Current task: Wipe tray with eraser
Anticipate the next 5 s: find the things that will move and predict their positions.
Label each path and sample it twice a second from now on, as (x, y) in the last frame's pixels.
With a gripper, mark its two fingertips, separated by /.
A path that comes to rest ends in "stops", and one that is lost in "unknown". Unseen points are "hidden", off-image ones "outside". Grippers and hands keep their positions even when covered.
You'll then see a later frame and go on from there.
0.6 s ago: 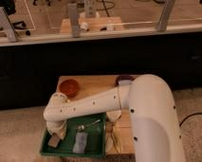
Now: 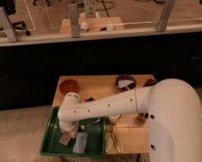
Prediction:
grey-brown eraser: (66, 138) (62, 133) (57, 128) (56, 132) (60, 136) (67, 130) (67, 126) (62, 130) (58, 135) (60, 135) (60, 130)
robot's right gripper: (66, 135)/(65, 134) (68, 124)/(66, 123) (59, 123)/(58, 122) (53, 131)/(51, 131) (59, 134)/(58, 133) (67, 128)/(66, 128) (68, 121)/(67, 120) (58, 122)/(57, 122) (54, 130)/(52, 130) (62, 133)/(61, 132) (67, 126)/(66, 126)

